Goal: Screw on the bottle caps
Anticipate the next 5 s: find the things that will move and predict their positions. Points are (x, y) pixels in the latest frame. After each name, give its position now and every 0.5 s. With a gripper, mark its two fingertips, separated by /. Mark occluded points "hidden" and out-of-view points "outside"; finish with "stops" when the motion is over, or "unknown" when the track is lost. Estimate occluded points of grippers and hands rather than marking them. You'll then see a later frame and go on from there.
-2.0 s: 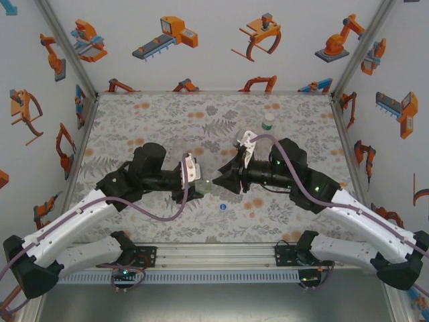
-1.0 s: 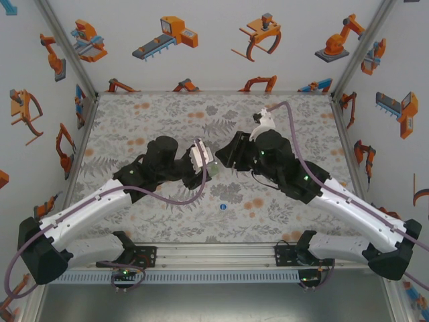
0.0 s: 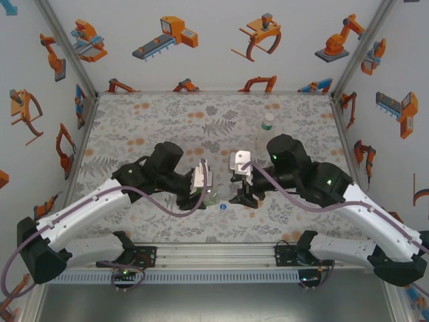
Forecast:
green-tinted bottle: (212, 197) (212, 198) (212, 198) (212, 198) (210, 188) (213, 182) (217, 186) (218, 195) (218, 197) (218, 197) (216, 192)
robot's left gripper: (214, 189)/(212, 203) (213, 193)/(211, 207) (214, 192)/(212, 207) (214, 192)/(213, 207) (212, 181)/(213, 195) (217, 172)/(218, 186) (222, 177)/(222, 192) (221, 189)/(220, 204) (221, 191)/(219, 206) (221, 191)/(219, 206) (215, 180)/(216, 195)
robot's right gripper: (224, 196)/(224, 178) (219, 203)/(216, 185) (219, 201)/(217, 186) (218, 198)/(217, 187) (217, 177)/(221, 170) (230, 161)/(236, 163) (231, 163)/(241, 156) (230, 200)/(231, 176) (227, 203)/(225, 185) (226, 200)/(225, 188) (221, 178)/(226, 170)

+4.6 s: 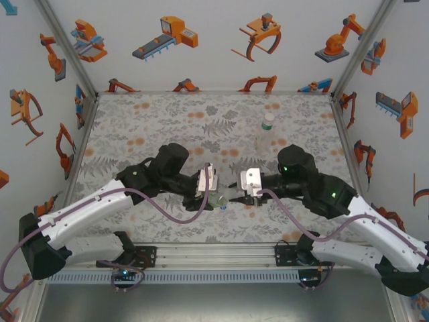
green-tinted bottle: (218, 197) (215, 191) (212, 184) (210, 178) (211, 187) (210, 193) (209, 197) (208, 195) (204, 187) (205, 182) (205, 180)
robot's left gripper: (221, 191)/(219, 206) (215, 177)/(216, 191) (211, 166)/(215, 180) (215, 167)/(218, 182) (213, 176)/(215, 191) (210, 188)/(210, 203) (209, 189)/(208, 205) (208, 187)/(209, 202) (206, 178)/(209, 193) (210, 173)/(214, 187) (210, 171)/(214, 185)
robot's right gripper: (226, 199)/(225, 187) (222, 172)/(227, 165) (228, 156)/(234, 158) (229, 157)/(237, 158) (226, 184)/(233, 167) (221, 196)/(221, 177) (215, 198)/(214, 183) (214, 193)/(214, 182) (213, 170)/(218, 164) (221, 158)/(228, 157) (219, 158)/(229, 159)

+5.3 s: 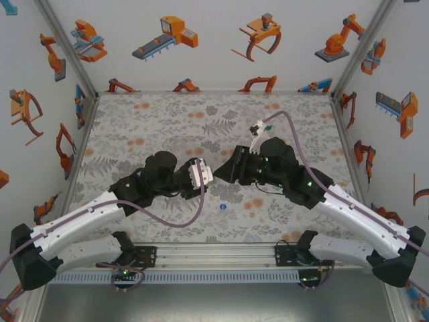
green-tinted bottle: (205, 179) (206, 178) (212, 172) (223, 161) (236, 146) (238, 140) stops
robot's left gripper: (211, 170)/(214, 184) (211, 169)/(215, 184) (210, 167)/(215, 186) (199, 165)/(207, 190) (193, 164)/(205, 185) (178, 152)/(200, 162) (173, 152)/(195, 157) (174, 156)/(197, 159) (172, 152)/(196, 155) (171, 143)/(193, 143) (175, 147)/(195, 146)
robot's right gripper: (219, 160)/(227, 161) (220, 159)/(227, 160) (219, 157)/(227, 158) (228, 141)/(237, 141) (235, 124)/(244, 123) (233, 121)/(241, 120) (232, 120)/(241, 119) (232, 116)/(244, 114) (244, 112)/(259, 110) (270, 124)/(287, 123) (284, 125)/(302, 125)

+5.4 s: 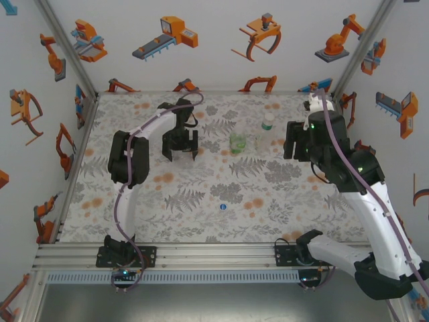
clear bottle: (181, 154) (181, 154) (181, 154) (181, 140) (184, 142) (184, 144) (180, 146) (175, 146) (171, 146) stops
robot's left gripper: (176, 152)/(194, 151) (177, 154)/(191, 153) (177, 154)/(190, 153) (181, 138)/(193, 138) (186, 135)/(195, 143) (188, 146)/(195, 158) (186, 146)/(192, 161) (180, 143)/(187, 159) (170, 138)/(180, 153) stops
robot's right gripper: (287, 132)/(305, 132) (287, 132)/(305, 132) (288, 133)/(306, 133) (285, 141)/(302, 140) (264, 157)/(274, 156) (243, 176)/(253, 174) (232, 186)/(241, 183) (223, 194)/(232, 191) (216, 196)/(225, 194) stops

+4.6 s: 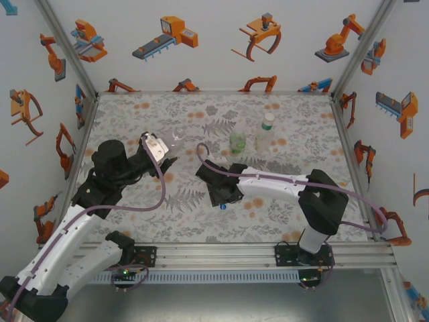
clear bottle: (170, 146) (172, 144) (172, 144) (172, 144) (172, 144) (174, 144) (180, 147) (186, 158) (192, 176) (191, 182) (191, 182)
blue and white cap: (223, 207) (223, 207) hidden hidden hidden hidden hidden hidden (229, 178) (220, 180) (214, 179)
robot's left gripper: (169, 138)/(179, 152) (171, 138)/(181, 153) (170, 137)/(180, 151) (170, 137)/(180, 151) (171, 137)/(181, 151) (171, 138)/(181, 151) (179, 143)/(187, 157) (188, 152)/(193, 168) (198, 172)/(198, 189) (197, 175)/(196, 192) (197, 175)/(196, 193)
robot's right gripper: (214, 193)/(224, 190) (214, 196)/(224, 193) (216, 199)/(226, 197) (216, 198)/(225, 196) (216, 198)/(225, 196) (217, 198)/(225, 197) (219, 188)/(227, 186) (226, 172)/(234, 167) (221, 177)/(224, 167) (213, 184)/(214, 172) (207, 183)/(208, 172)

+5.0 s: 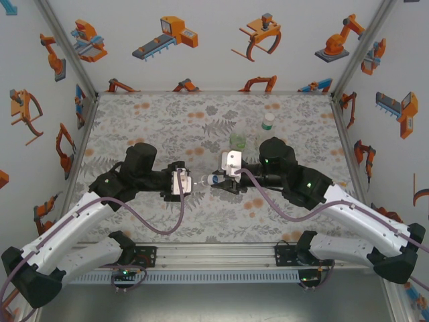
robot's right gripper: (207, 183)/(208, 172) (205, 183)/(206, 172) (203, 184)/(203, 172) (204, 186)/(203, 174) (204, 187)/(203, 175) (202, 186)/(202, 174) (203, 174)/(207, 166) (203, 162)/(209, 161) (204, 160)/(211, 161) (203, 160)/(215, 160) (215, 172)/(223, 155)

